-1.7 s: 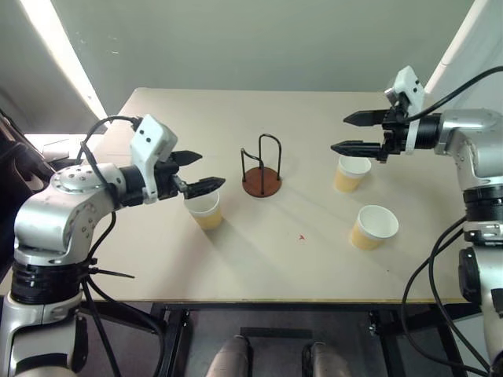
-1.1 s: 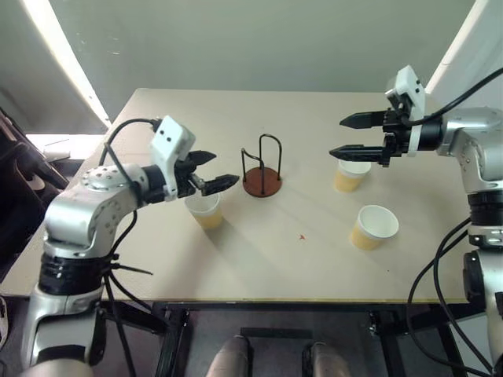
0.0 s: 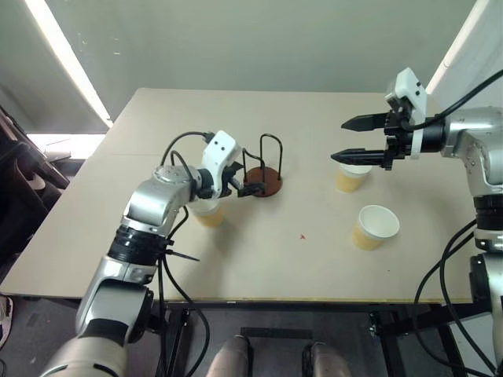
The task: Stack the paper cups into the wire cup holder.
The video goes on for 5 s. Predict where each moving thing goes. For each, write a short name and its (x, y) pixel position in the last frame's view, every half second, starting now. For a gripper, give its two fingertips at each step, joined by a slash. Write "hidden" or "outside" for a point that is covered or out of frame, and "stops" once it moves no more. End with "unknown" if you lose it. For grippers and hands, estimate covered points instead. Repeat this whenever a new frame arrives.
wire cup holder with wooden base: (262, 170) (263, 170) (267, 171) (273, 175) (283, 181) (299, 205) (299, 222) stops
left gripper: (244, 166)/(266, 185) (255, 163)/(275, 183) (265, 165)/(281, 182) (274, 172)/(282, 182) (286, 181)/(287, 185) (300, 205)/(301, 209) (296, 223)/(297, 238) (281, 219)/(281, 247) (262, 209)/(263, 241) (247, 188)/(251, 220) (239, 172)/(246, 205)
right gripper: (340, 126)/(330, 156) (340, 131)/(332, 162) (343, 136)/(336, 168) (349, 144)/(341, 175) (363, 152)/(355, 185) (385, 165)/(379, 201) (373, 170)/(369, 207) (364, 162)/(359, 199) (353, 149)/(347, 183) (352, 152)/(348, 183) (355, 164)/(354, 188)

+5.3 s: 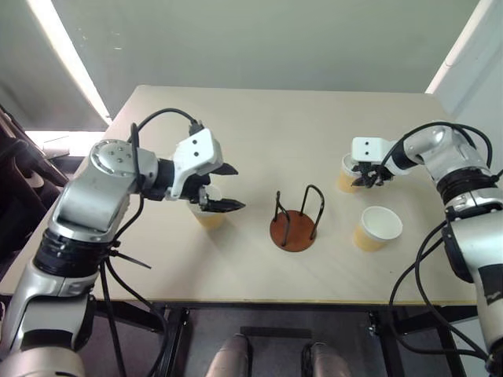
yellow and white paper cup: (355, 172) (351, 158) (327, 146) (307, 172) (302, 180) (288, 215) (292, 214) stops
yellow and white paper cup: (207, 207) (207, 207) (204, 208) (202, 207) (202, 207) (202, 207) (202, 207) (201, 207) (200, 207) (214, 196) (250, 133)
left gripper: (239, 173)/(246, 205) (239, 174)/(246, 206) (235, 152)/(246, 184) (236, 152)/(246, 184) (235, 152)/(245, 184) (233, 153)/(244, 185) (219, 170)/(226, 205) (203, 195)/(206, 223) (205, 206)/(208, 230) (219, 202)/(223, 208) (249, 134)/(261, 151)
right gripper: (352, 169)/(351, 185) (357, 159)/(352, 167) (343, 148)/(335, 161) (321, 173)/(315, 186) (315, 181)/(310, 193) (307, 183)/(314, 203) (304, 159)/(309, 192) (305, 163)/(313, 195) (309, 165)/(316, 197) (315, 167)/(323, 199) (330, 177)/(336, 208)

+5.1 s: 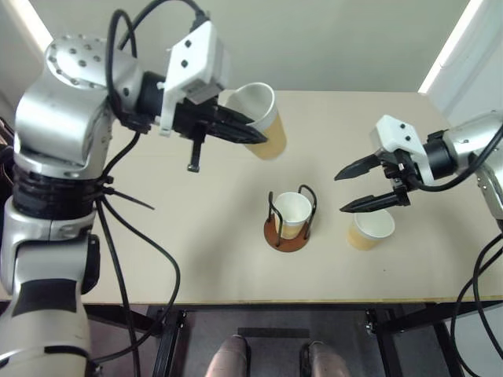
yellow and white paper cup: (258, 121) (287, 151) (294, 167) (298, 180) (301, 190) (302, 200) (300, 210) (300, 210) (300, 210) (297, 210) (295, 210)
yellow and white paper cup: (371, 227) (373, 228) (376, 228) (380, 229) (380, 229) (380, 229) (380, 229) (380, 229) (377, 225) (357, 196) (318, 154)
left gripper: (255, 121)/(268, 140) (285, 151)/(293, 169) (293, 166)/(299, 183) (297, 180)/(300, 196) (300, 191)/(298, 205) (302, 192)/(294, 210) (299, 153)/(288, 193) (282, 132)/(278, 175) (271, 138)/(270, 179) (245, 158)/(246, 195) (237, 157)/(240, 194)
right gripper: (333, 179)/(339, 210) (343, 183)/(346, 214) (344, 183)/(345, 215) (345, 185)/(345, 216) (348, 186)/(348, 217) (350, 189)/(350, 221) (348, 203)/(349, 235) (373, 218)/(375, 247) (373, 228)/(374, 247) (362, 203)/(354, 215) (328, 161)/(319, 176)

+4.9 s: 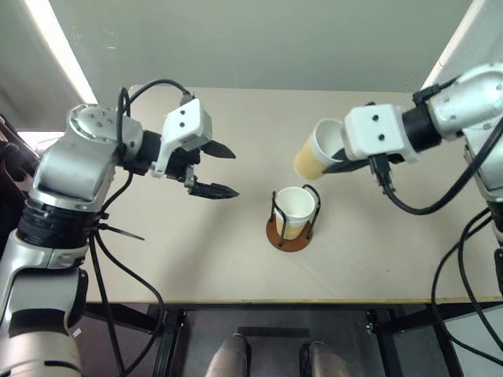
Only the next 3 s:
yellow and white paper cup: (322, 149) (303, 171) (301, 185) (296, 204) (294, 204) (292, 204) (290, 204)
left gripper: (237, 157)/(240, 194) (237, 158)/(241, 194) (237, 157)/(241, 193) (238, 156)/(243, 193) (224, 151)/(237, 183) (198, 147)/(221, 170) (178, 151)/(206, 167)
right gripper: (332, 157)/(322, 172) (313, 179)/(307, 193) (310, 193)/(307, 206) (289, 193)/(303, 221) (309, 140)/(302, 170) (352, 133)/(329, 148) (369, 131)/(346, 145)

